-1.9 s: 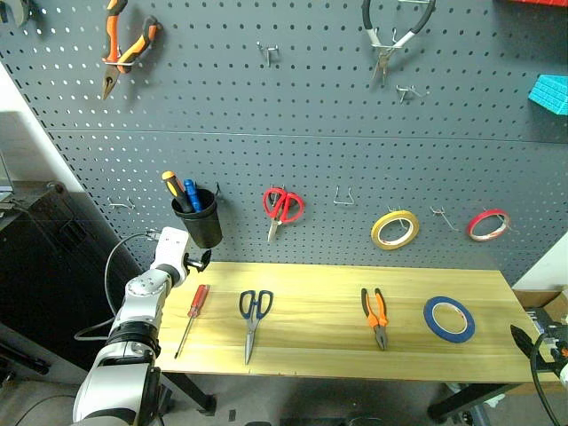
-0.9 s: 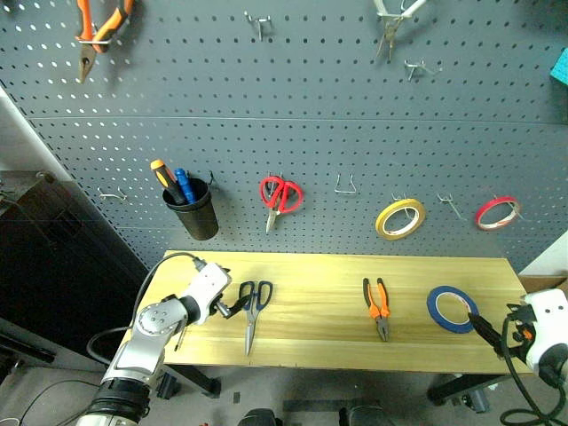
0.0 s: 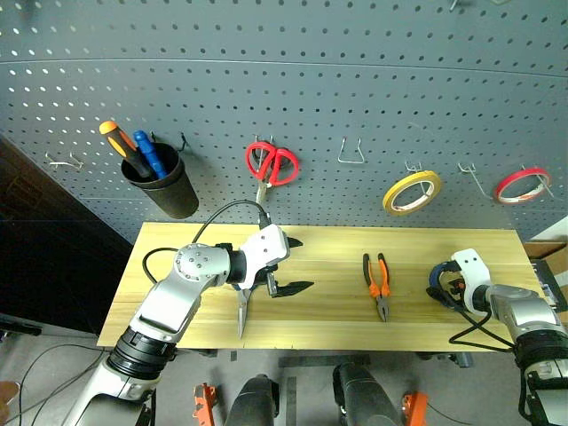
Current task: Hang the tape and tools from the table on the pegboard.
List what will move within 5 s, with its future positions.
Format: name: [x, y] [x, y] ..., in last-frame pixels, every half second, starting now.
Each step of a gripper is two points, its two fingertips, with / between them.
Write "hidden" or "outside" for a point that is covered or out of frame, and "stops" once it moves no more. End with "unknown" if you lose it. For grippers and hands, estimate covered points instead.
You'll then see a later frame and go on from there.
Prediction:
blue tape roll: [454, 286] [463, 292] [497, 275] [495, 219] [474, 191] [455, 180] [455, 182] [453, 184] stops
orange and black pliers: [378, 287] [384, 289] [381, 287] [378, 285] [376, 284] [373, 283] [372, 282] [373, 284] [365, 273] [336, 193] [323, 91]
left gripper: [304, 244]/[314, 283] [320, 249]/[328, 293] [335, 248]/[342, 293] [341, 236]/[351, 281] [336, 230]/[349, 273] [304, 239]/[311, 280] [297, 243]/[300, 284] [294, 246]/[298, 286] [277, 240]/[290, 273] [263, 227]/[285, 257] [264, 225]/[288, 257]
right gripper: [427, 290]/[456, 280] [443, 290]/[455, 286] [471, 283]/[485, 278] [460, 233]/[475, 227] [438, 222]/[465, 213] [395, 271]/[426, 264] [365, 282]/[394, 277] [365, 287]/[384, 284] [357, 274]/[373, 271] [321, 197]/[349, 190] [304, 102]/[347, 87]

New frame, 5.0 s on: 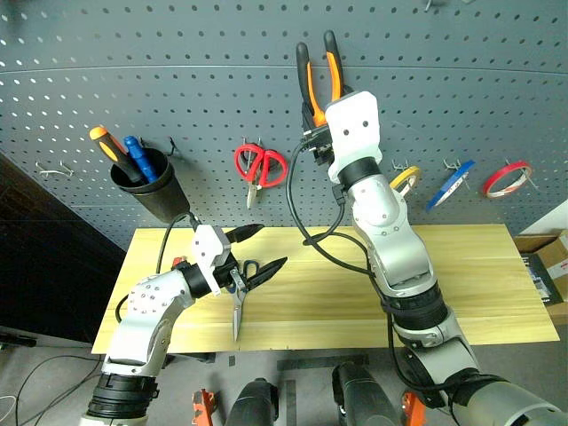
blue tape roll: [450, 185] [446, 183] [447, 185] [445, 184] [446, 185] [455, 190] [457, 192] [456, 192] [459, 193] [470, 197] [467, 196]
orange and black pliers: [323, 91] [334, 127] [319, 102] [330, 138] [345, 147] [354, 149] [356, 149] [356, 150] [358, 150] [367, 152] [365, 152]
blue-handled scissors: [239, 296] [237, 297] [239, 296] [239, 296] [240, 296] [245, 295] [244, 291] [238, 285] [236, 278] [251, 213] [270, 200]
red-handled screwdriver: [171, 292] [169, 295] hidden hidden [173, 292] [180, 289] stops
left gripper: [264, 225]/[288, 257] [272, 214]/[296, 247] [276, 204]/[301, 236] [280, 203]/[304, 233] [264, 236]/[288, 261] [237, 283]/[264, 298] [228, 301]/[252, 307] [225, 296]/[241, 301] [225, 288]/[234, 293] [235, 219]/[248, 231] [256, 206]/[267, 217]
right gripper: [304, 102]/[347, 87] [318, 135]/[354, 122] [302, 113]/[341, 96] [314, 144]/[349, 127] [328, 201]/[367, 187] [307, 262]/[335, 235] [303, 290]/[327, 257] [318, 290]/[342, 257] [328, 291]/[351, 255] [328, 277]/[353, 238] [328, 261]/[355, 222]

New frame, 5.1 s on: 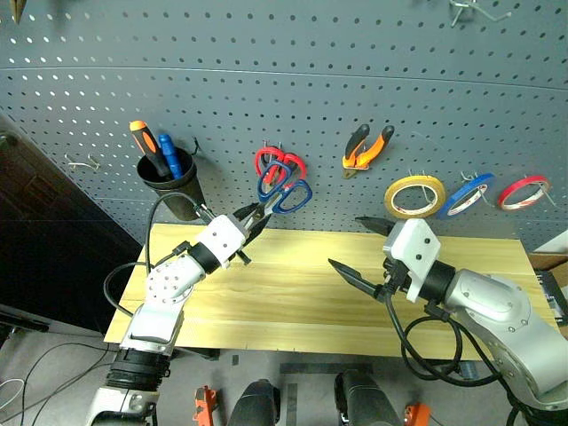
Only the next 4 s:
blue tape roll: [466, 196] [460, 193] [464, 196] [459, 193] [454, 191] [473, 204] hidden hidden hidden
orange and black pliers: [365, 152] [359, 150] [364, 152] [359, 150] [353, 149] [375, 155] [375, 171] [367, 174] [359, 176]
blue-handled scissors: [273, 198] [277, 185] [276, 190] [265, 192] [267, 191] [292, 190] [296, 200] [291, 203] [286, 208]
red-handled screwdriver: [183, 289] hidden [184, 289] [178, 292] [178, 300] [180, 264] [170, 106] [194, 143] [208, 181]
left gripper: [260, 203]/[271, 214] [251, 205]/[274, 228] [165, 271]/[201, 276] [166, 276]/[198, 280] [176, 285]/[188, 287] [178, 245]/[194, 248] [160, 85]/[184, 89] [182, 120]/[204, 122] [187, 138]/[226, 142]
right gripper: [328, 258]/[355, 218] [315, 240]/[344, 199] [298, 260]/[326, 228] [277, 245]/[305, 213] [292, 244]/[319, 212] [291, 231]/[317, 189] [300, 216]/[321, 170] [308, 208]/[330, 165] [331, 214]/[359, 177]

